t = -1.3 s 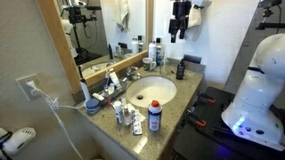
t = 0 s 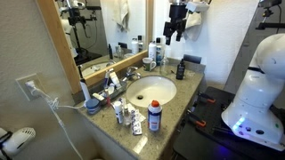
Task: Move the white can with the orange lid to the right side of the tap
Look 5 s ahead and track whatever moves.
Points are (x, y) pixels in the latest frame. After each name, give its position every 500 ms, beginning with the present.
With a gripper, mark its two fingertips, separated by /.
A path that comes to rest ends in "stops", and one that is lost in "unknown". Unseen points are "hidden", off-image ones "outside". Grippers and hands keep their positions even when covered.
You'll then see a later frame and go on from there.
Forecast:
white can with orange lid: (155, 116) (155, 116) (155, 116) (154, 117) (153, 118) (154, 118) (154, 118) (153, 115) (149, 105) (149, 87) (151, 69)
gripper: (177, 41)/(168, 44) (171, 61)/(156, 64) (165, 80)/(147, 80) (159, 97)/(141, 96) (156, 105)/(137, 103) (160, 108)/(142, 105) (158, 110)/(148, 109) (158, 108)/(148, 106) (154, 99)/(144, 98) (153, 80)/(144, 78) (157, 63)/(149, 60)

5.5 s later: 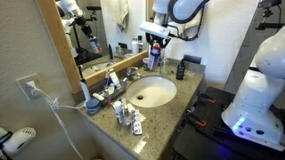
white can with orange lid: (154, 56) (153, 53) (148, 53) (145, 54) (142, 57) (141, 60) (141, 61) (141, 63) (141, 65) stops
gripper: (159, 51)/(152, 49) (158, 47)/(151, 45) (153, 48)/(146, 46) (148, 49)/(142, 48) (146, 52)/(140, 51) (144, 55)/(138, 55) (144, 57)/(139, 56) (144, 59)/(139, 59) (145, 60)/(138, 59) (144, 57)/(133, 56) (141, 53)/(130, 53)

